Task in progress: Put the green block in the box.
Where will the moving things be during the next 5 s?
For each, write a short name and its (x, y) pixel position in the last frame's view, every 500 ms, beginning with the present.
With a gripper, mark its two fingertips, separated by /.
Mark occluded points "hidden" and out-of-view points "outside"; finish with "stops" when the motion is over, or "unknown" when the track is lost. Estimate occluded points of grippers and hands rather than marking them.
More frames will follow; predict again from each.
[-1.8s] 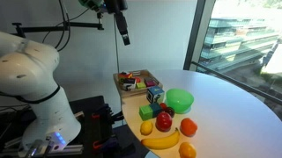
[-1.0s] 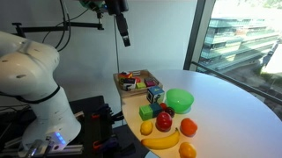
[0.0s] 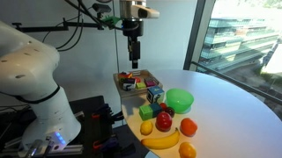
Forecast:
green block: (146, 113) (146, 113) (146, 113) (146, 113) (146, 113) (146, 113) (146, 113) (146, 113) (146, 112) (145, 110) (145, 99)
gripper: (134, 69)/(131, 61) (141, 78)/(135, 69) (145, 82)/(139, 73) (145, 83)/(138, 74) (145, 94)/(139, 84) (146, 103)/(141, 93) (146, 112)/(141, 101) (146, 116)/(141, 106) (146, 117)/(143, 110) (145, 113)/(142, 107) (144, 101)/(141, 96)

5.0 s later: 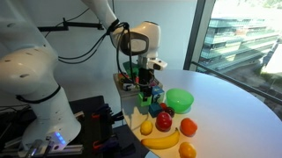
green block: (145, 99) (143, 87) (142, 78) (139, 76) (138, 77) (140, 78) (141, 79) stops
gripper: (144, 101)/(141, 96) (143, 88)/(141, 84) (142, 79)/(139, 74) (139, 77)/(136, 73) (139, 78)/(136, 74) (141, 77)/(139, 73) (142, 78)/(138, 72) (144, 80)/(141, 73) (146, 82)/(143, 75) (145, 79)/(142, 73) (142, 74)/(139, 69)

